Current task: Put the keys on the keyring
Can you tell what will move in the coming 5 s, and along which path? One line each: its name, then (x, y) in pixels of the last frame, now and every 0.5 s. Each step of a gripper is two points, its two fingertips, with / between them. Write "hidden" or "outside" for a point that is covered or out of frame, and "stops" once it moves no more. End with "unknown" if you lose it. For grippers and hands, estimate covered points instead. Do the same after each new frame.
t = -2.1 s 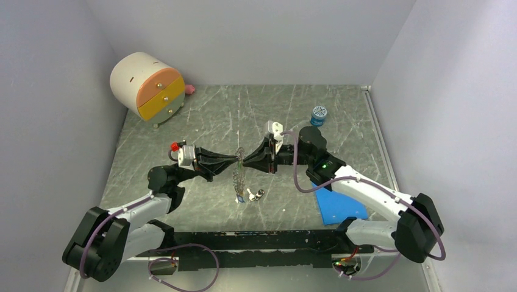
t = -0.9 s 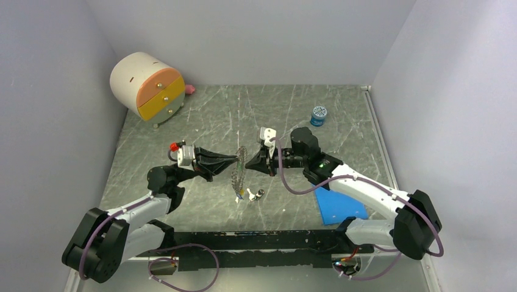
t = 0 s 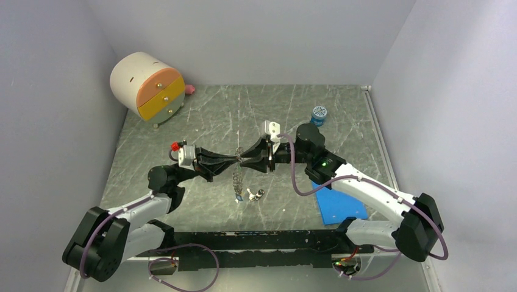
large metal keyring disc with tagged keys: (238, 172) (242, 173) (246, 174) (250, 176) (251, 177) (249, 178) (249, 177) (249, 174) (247, 169) stops
robot's left gripper: (238, 158)/(238, 158) (238, 159)/(238, 159) (236, 152)/(238, 161) (236, 152)/(239, 164) (244, 169)/(245, 175) (248, 171)/(249, 173) (251, 170)/(251, 170) (247, 160)/(247, 160) (247, 160)/(247, 160) stops
robot's right gripper: (240, 164)/(240, 156) (238, 163)/(239, 156) (239, 161)/(239, 160) (248, 167)/(248, 167) (250, 170)/(250, 169) (249, 171)/(249, 171) (248, 172)/(249, 160) (256, 162)/(256, 154) (250, 160)/(250, 159) (250, 159)/(250, 159) (246, 160)/(246, 159)

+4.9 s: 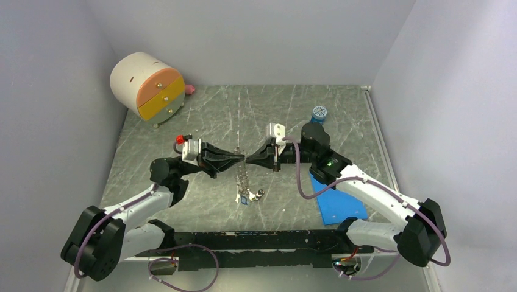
large metal keyring disc with tagged keys: (242, 171) (242, 170) (244, 165) (251, 151) (243, 160) (234, 174) (230, 177) stops
robot's left gripper: (244, 157)/(244, 157) (243, 157)/(243, 157) (241, 155)/(241, 155) (250, 136)/(250, 136) (243, 146)/(243, 146) (232, 152)/(232, 152) (223, 152)/(230, 155) (203, 140)/(223, 144) (191, 161)/(212, 157) (195, 177)/(210, 166) (202, 181)/(212, 173)
robot's right gripper: (246, 160)/(246, 160) (249, 167)/(252, 152) (254, 164)/(264, 144) (261, 159)/(276, 145) (264, 156)/(280, 148) (263, 160)/(280, 154) (259, 162)/(274, 156) (257, 166)/(272, 159) (244, 171)/(259, 163) (233, 176)/(246, 169) (227, 182)/(238, 175)

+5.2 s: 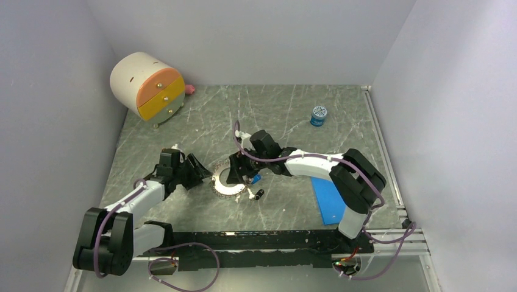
robot's left gripper: (202, 180)/(211, 174) (207, 172)/(214, 169) (213, 171)/(221, 170) (211, 166)/(218, 164) (210, 171)/(217, 169) (208, 176)/(215, 174) (211, 177)/(216, 176) (210, 175)/(212, 175) (207, 177)/(213, 177) (208, 180)/(216, 181) (208, 179)/(217, 179)
robot's right gripper: (227, 181)/(238, 174) (237, 174)/(247, 169) (241, 172)/(251, 168) (242, 170)/(253, 165) (246, 176)/(253, 172) (247, 178)/(253, 176) stops

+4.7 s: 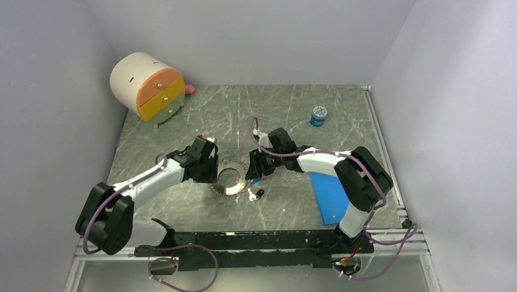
robot's left gripper: (208, 180)/(216, 181) (205, 182)/(214, 179) (207, 186)/(214, 182) (208, 184)/(215, 180) (197, 170)/(205, 168) (201, 175)/(209, 175) (205, 179)/(214, 179) (208, 180)/(215, 181) (211, 179)/(215, 179) stops
robot's right gripper: (245, 178)/(252, 175) (241, 173)/(250, 169) (239, 167)/(248, 164) (243, 173)/(249, 170) stops

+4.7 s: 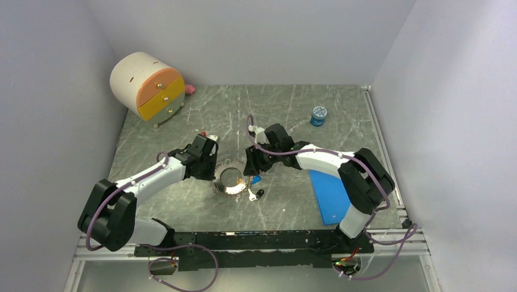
robot's left gripper: (212, 177)/(212, 177) (207, 179)/(213, 180) (211, 183)/(217, 182) (214, 183)/(216, 183) (212, 184)/(215, 184) (215, 184)/(219, 184) (225, 188)/(231, 188) (231, 191)/(236, 190) (230, 191)/(233, 190) (220, 183)/(225, 183) (218, 183)/(223, 182)
robot's right gripper: (244, 173)/(251, 169) (244, 173)/(251, 169) (244, 173)/(251, 169) (244, 174)/(251, 169) (244, 174)/(252, 169) (244, 174)/(251, 170) (244, 178)/(251, 173) (245, 178)/(252, 173) (241, 191)/(247, 187) (238, 198)/(244, 197) (239, 193)/(240, 193)

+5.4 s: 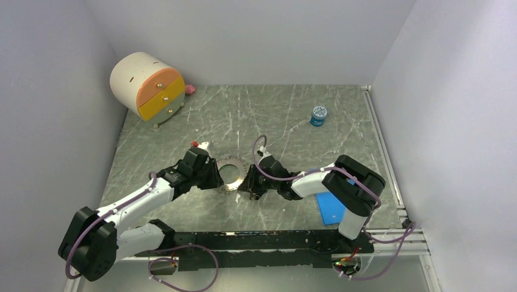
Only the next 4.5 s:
large metal keyring disc with tagged keys: (229, 174) (231, 176) (233, 177) (234, 181) (241, 186) (242, 189) (240, 189) (238, 190) (237, 187) (237, 185)
robot's left gripper: (218, 183)/(223, 182) (218, 183)/(222, 183) (219, 180)/(223, 180) (223, 162)/(227, 164) (231, 170)/(233, 174) (237, 173)/(238, 176) (239, 175)/(240, 178) (238, 177)/(238, 177) (236, 178)/(236, 178) (234, 175)/(234, 175)
robot's right gripper: (239, 188)/(242, 188) (242, 184)/(242, 184) (240, 178)/(240, 178) (244, 175)/(244, 174) (242, 170)/(242, 169) (241, 175)/(241, 175) (241, 177)/(241, 177) (241, 178)/(244, 159) (251, 171)/(256, 149) (255, 177)/(258, 153)

